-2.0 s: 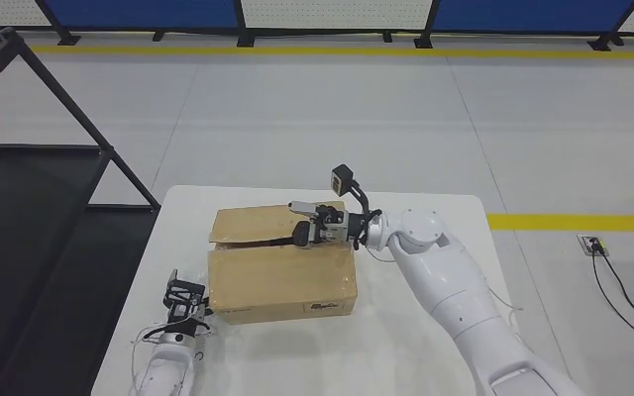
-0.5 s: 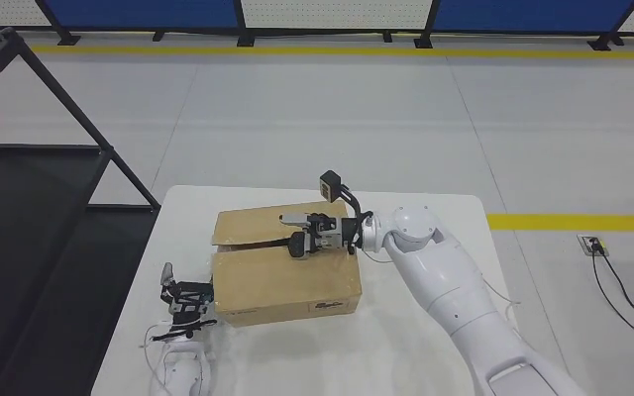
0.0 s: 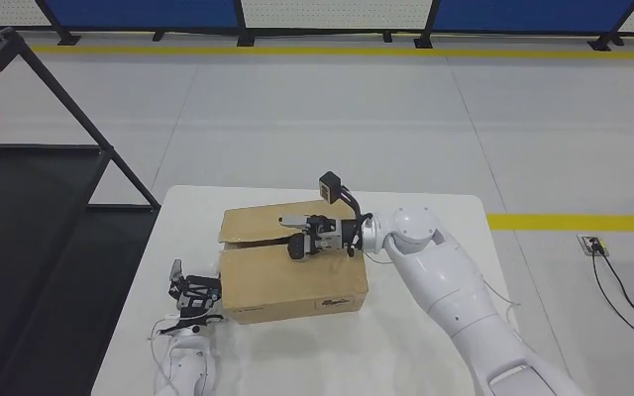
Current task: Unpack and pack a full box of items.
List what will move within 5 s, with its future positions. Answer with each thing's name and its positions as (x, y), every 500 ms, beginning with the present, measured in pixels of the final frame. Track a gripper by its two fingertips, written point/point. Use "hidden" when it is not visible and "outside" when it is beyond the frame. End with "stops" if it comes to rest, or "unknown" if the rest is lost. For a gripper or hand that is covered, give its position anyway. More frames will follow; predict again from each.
clear tape strip: hidden (212, 259) (207, 256) (201, 252) (195, 247) (182, 243) (173, 235) (168, 225) (198, 223) (241, 229) (247, 231)
robot's left gripper: (169, 261)/(227, 269) (153, 261)/(216, 259) (140, 259)/(204, 246) (125, 265)/(190, 245) (125, 263)/(190, 243) (117, 260)/(183, 236) (113, 251)/(181, 226) (122, 238)/(194, 217) (156, 226)/(230, 216) (194, 219)/(267, 222) (200, 218)/(272, 224)
robot's right gripper: (282, 219)/(291, 248) (283, 220)/(292, 249) (283, 217)/(294, 246) (287, 210)/(291, 238) (293, 199)/(301, 234) (294, 200)/(303, 235) (296, 198)/(305, 233) (298, 198)/(306, 233) (299, 198)/(307, 233) stops

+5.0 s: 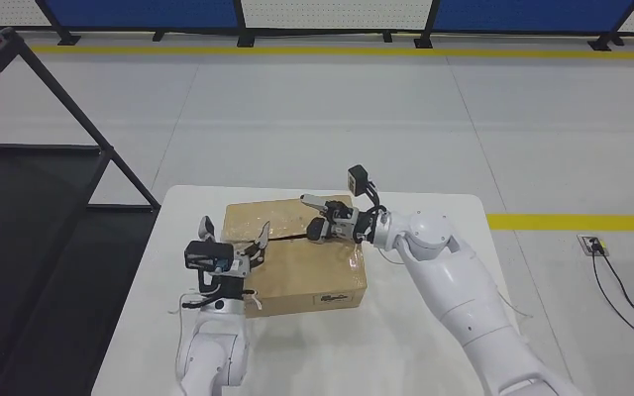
clear tape strip: (247, 231) (255, 231) (261, 230) stops
robot's left gripper: (200, 218)/(272, 224) (126, 239)/(200, 228) (105, 259)/(174, 253) (116, 262)/(183, 258) stops
robot's right gripper: (303, 196)/(310, 229) (298, 202)/(309, 231) (294, 189)/(314, 217) (281, 194)/(311, 214) (279, 196)/(298, 225) (275, 197)/(288, 234) (272, 196)/(283, 230) (276, 204)/(290, 236) (287, 190)/(315, 216) (286, 193)/(315, 215) (277, 197)/(301, 221)

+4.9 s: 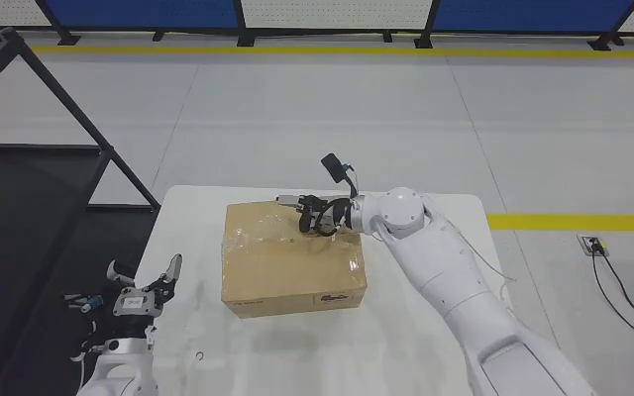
robot's left gripper: (116, 262)/(182, 257) (114, 263)/(180, 256) (110, 266)/(175, 259) (109, 267)/(174, 260) (117, 263)/(183, 259) (125, 263)/(190, 259) (136, 257)/(202, 256) (139, 254)/(205, 257) (147, 256)/(211, 259) stops
robot's right gripper: (278, 198)/(303, 221) (272, 193)/(290, 223) (260, 194)/(281, 221) (256, 196)/(270, 218) (268, 180)/(283, 200) (264, 187)/(289, 187) (255, 209)/(292, 167) (258, 214)/(302, 168) (306, 226)/(316, 166) (297, 237)/(298, 177) (298, 237)/(297, 179)

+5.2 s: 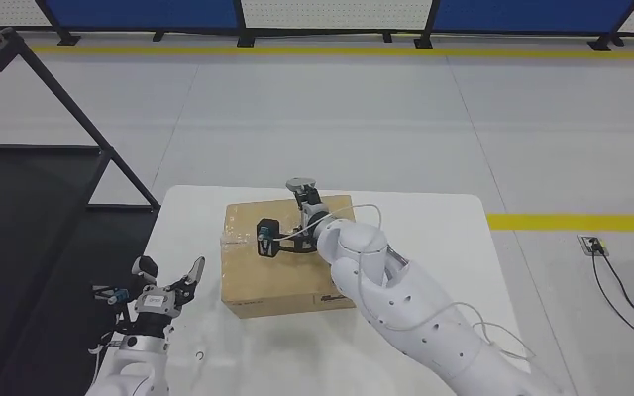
brown cardboard box: (292, 257) (292, 257) (292, 257) (292, 257) (292, 257) (292, 257) (292, 257) (294, 257) (295, 257) (299, 259) (307, 264)
robot's left gripper: (142, 259)/(206, 260) (136, 262)/(201, 261) (132, 262)/(197, 261) (128, 262)/(192, 259) (126, 265)/(190, 260) (126, 265)/(189, 260) (123, 266)/(187, 261) (140, 268)/(201, 266) (166, 271)/(225, 278) (180, 275)/(238, 287) (195, 282)/(251, 305)
robot's right gripper: (297, 234)/(296, 178) (285, 229)/(287, 173) (285, 224)/(282, 183) (280, 209)/(280, 208) (295, 223)/(292, 205) (295, 231)/(290, 211) (294, 228)/(289, 208) (286, 212)/(286, 212) (282, 210)/(282, 210) (280, 215)/(280, 214) (273, 216)/(273, 216)

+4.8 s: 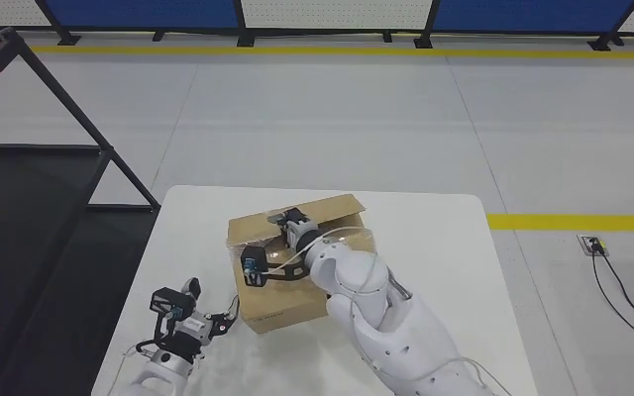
brown cardboard box: (304, 262) (310, 265) (314, 267) stops
clear tape strip: (266, 238) (260, 243) (254, 251) (249, 257) (243, 256) (226, 265) (214, 273) (205, 279) (200, 279) (206, 275) (210, 273)
robot's left gripper: (190, 280)/(247, 299) (205, 284)/(260, 310) (222, 287)/(275, 317) (184, 284)/(239, 304) (186, 280)/(241, 296) (208, 279)/(262, 300) (214, 277)/(267, 299) (214, 278)/(267, 298) (202, 276)/(256, 290) (188, 272)/(242, 279) (190, 251)/(248, 259)
robot's right gripper: (276, 215)/(276, 215) (265, 222)/(265, 222) (257, 229)/(257, 228) (246, 238)/(246, 237) (244, 240)/(244, 240) (220, 263)/(220, 263) (206, 277)/(206, 276) (196, 286)/(196, 286) (195, 284)/(195, 284) (205, 274)/(205, 274) (206, 279)/(206, 279)

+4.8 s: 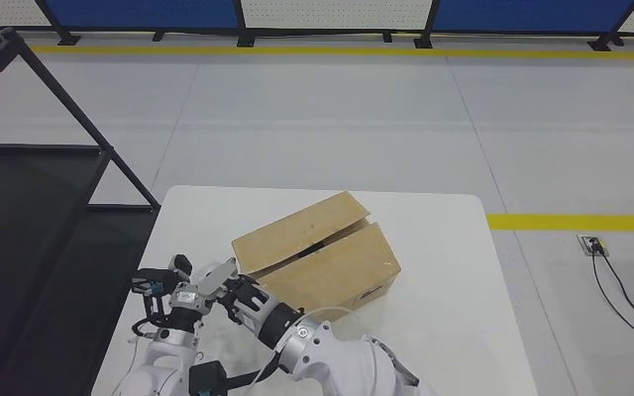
clear tape strip: (210, 273) (211, 272) (212, 270) (213, 268) (241, 268) (262, 264) (275, 257) (279, 255) (279, 255) (282, 257) (285, 257)
robot's left gripper: (178, 257)/(236, 260) (195, 251)/(252, 259) (194, 251)/(250, 258) (180, 259)/(236, 262) (182, 266)/(238, 272) (191, 267)/(248, 279) (187, 266)/(242, 275) (198, 261)/(255, 276) (217, 260)/(220, 261) (251, 262)/(252, 262) (255, 260)/(255, 260)
robot's right gripper: (207, 278)/(207, 277) (196, 287)/(195, 287) (189, 284)/(188, 284) (210, 266)/(210, 266) (244, 247)/(244, 247) (279, 227)/(280, 227) (296, 220)/(296, 220) (297, 221)/(297, 220) (296, 222)/(296, 222) (301, 222)/(301, 222) (310, 236)/(310, 235)

